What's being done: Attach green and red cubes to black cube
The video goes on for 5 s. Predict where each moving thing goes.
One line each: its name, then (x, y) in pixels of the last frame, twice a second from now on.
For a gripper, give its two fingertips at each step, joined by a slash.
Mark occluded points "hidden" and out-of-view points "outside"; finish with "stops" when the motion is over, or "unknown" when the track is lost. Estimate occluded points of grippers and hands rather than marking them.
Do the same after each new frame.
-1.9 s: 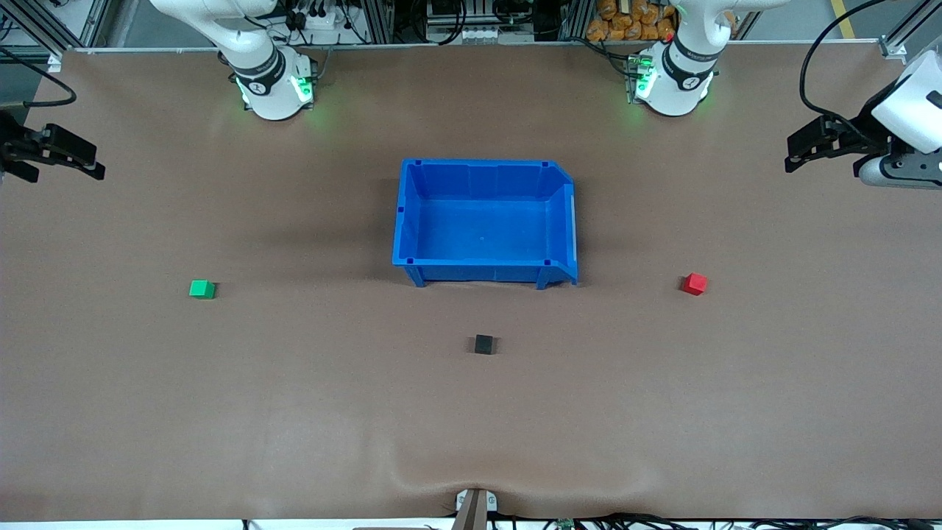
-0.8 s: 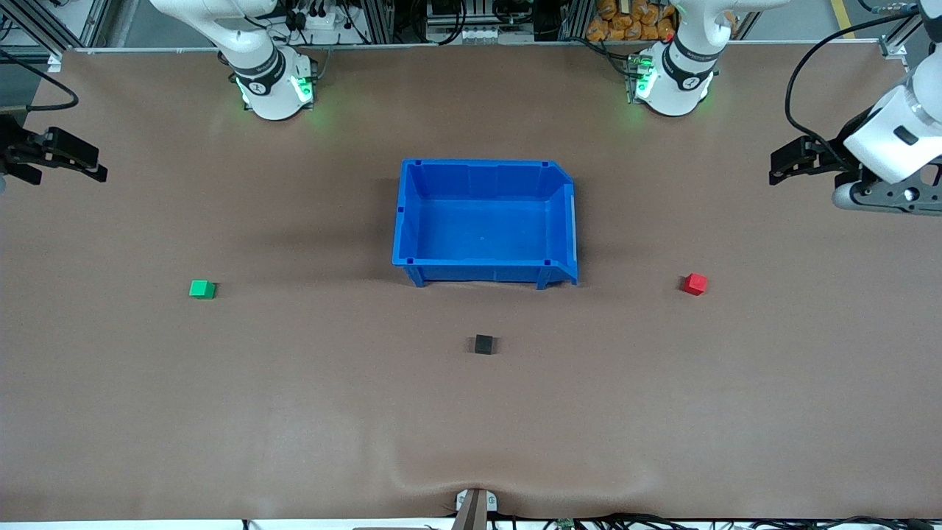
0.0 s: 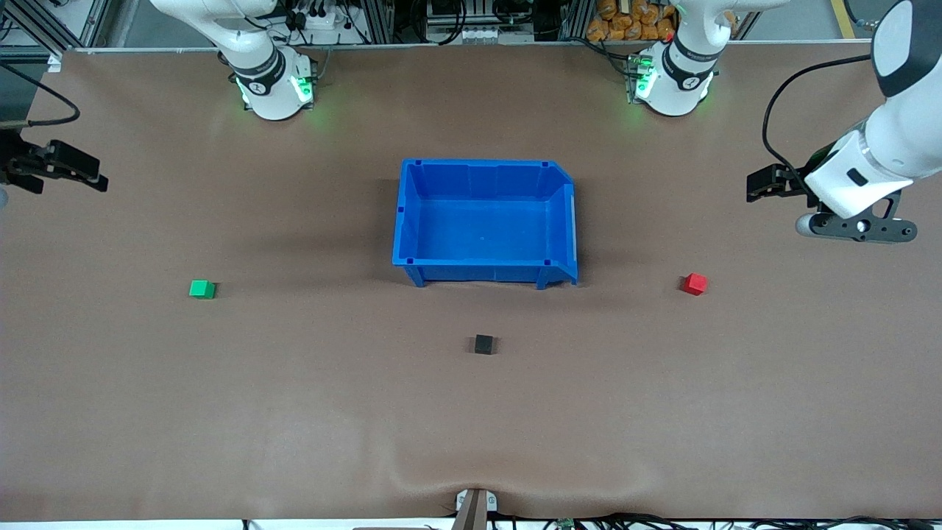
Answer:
red cube: (693, 284) (693, 284) (693, 284) (693, 284) hidden hidden hidden (689, 293) (677, 304) (650, 322) (608, 337)
robot's left gripper: (752, 201)/(809, 205) (732, 221)/(784, 225) (706, 246)/(753, 250) (687, 273)/(730, 279) (677, 280)/(716, 290) (678, 281)/(714, 291) (684, 285)/(701, 288) (684, 295)/(700, 294) (679, 310)/(695, 304) (645, 326)/(656, 313) (602, 343)/(606, 325)
robot's right gripper: (45, 189)/(105, 187) (63, 220)/(120, 218) (84, 241)/(137, 240) (99, 262)/(148, 262) (120, 278)/(166, 278) (131, 289)/(175, 290) (141, 297)/(183, 299) (162, 300)/(201, 302) (175, 296)/(213, 298) (187, 292)/(217, 294) (195, 290)/(211, 292)

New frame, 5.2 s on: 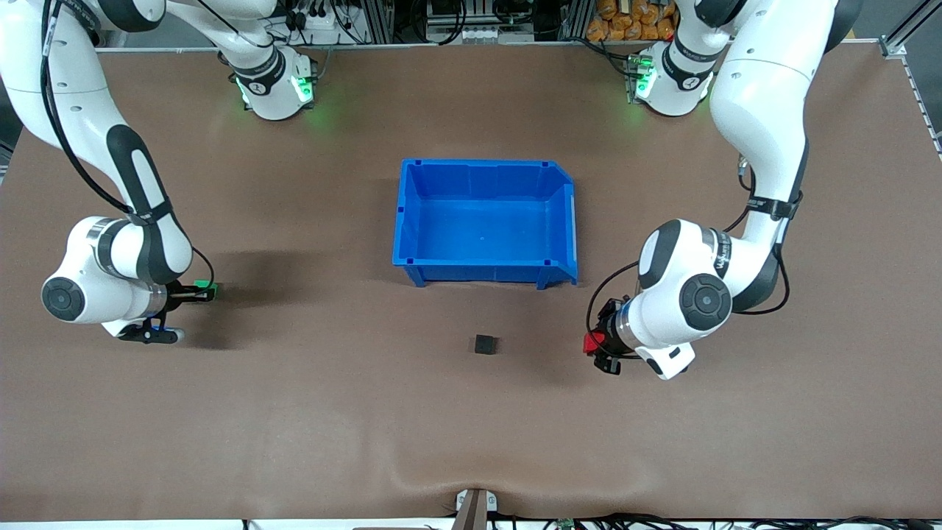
green cube: (202, 289) (205, 291) (216, 294) (234, 297) (250, 299) (264, 302) (286, 313) (311, 325) (341, 343) (377, 360) (407, 364)
red cube: (593, 343) (564, 350) (535, 346) (519, 347) (508, 344) (503, 343) stops
robot's left gripper: (594, 349)/(596, 331) (565, 355)/(564, 337) (535, 351)/(534, 334) (519, 354)/(518, 337) (510, 347)/(510, 331) (506, 346)/(506, 330) (501, 347)/(501, 331) (498, 356)/(498, 326) (517, 365)/(518, 322) (599, 384)/(606, 336) (673, 359)/(689, 312)
robot's right gripper: (195, 291)/(211, 292) (196, 292)/(211, 295) (208, 291)/(222, 298) (224, 292)/(237, 302) (245, 294)/(257, 306) (260, 296)/(270, 310) (282, 309)/(289, 324) (308, 318)/(313, 334) (339, 336)/(340, 353) (377, 352)/(377, 370) (408, 357)/(406, 374)

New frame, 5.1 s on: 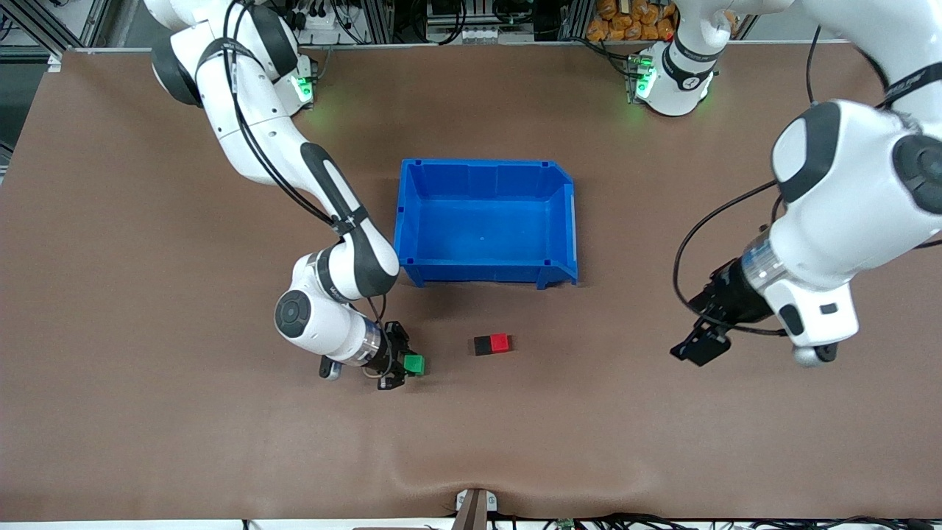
green cube: (414, 364) (435, 358) (451, 349) (458, 345) stops
robot's left gripper: (684, 351)/(701, 305) (757, 287)/(785, 250) (757, 235)/(799, 210) (774, 221)/(829, 210) (777, 182)/(839, 185) (786, 167)/(850, 173) stops
robot's right gripper: (414, 356)/(412, 373) (438, 350)/(436, 367) (451, 342)/(449, 359) (458, 338)/(457, 354) (464, 335)/(463, 351) (459, 329)/(457, 364) (439, 346)/(435, 386) (421, 357)/(413, 399) (387, 362)/(377, 406) (360, 355)/(355, 401) (310, 343)/(313, 390)

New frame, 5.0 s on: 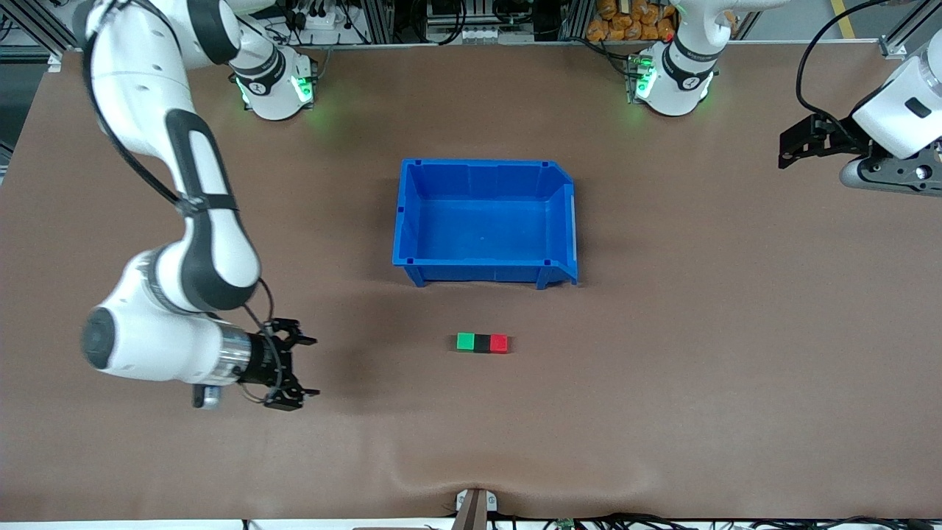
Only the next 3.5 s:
robot's right gripper: (315, 344)/(317, 391) (257, 325)/(270, 370) (185, 298)/(213, 333) (125, 263)/(161, 289) (69, 219)/(121, 234) (65, 182)/(125, 192) (84, 172)/(142, 182) (68, 173)/(126, 181)

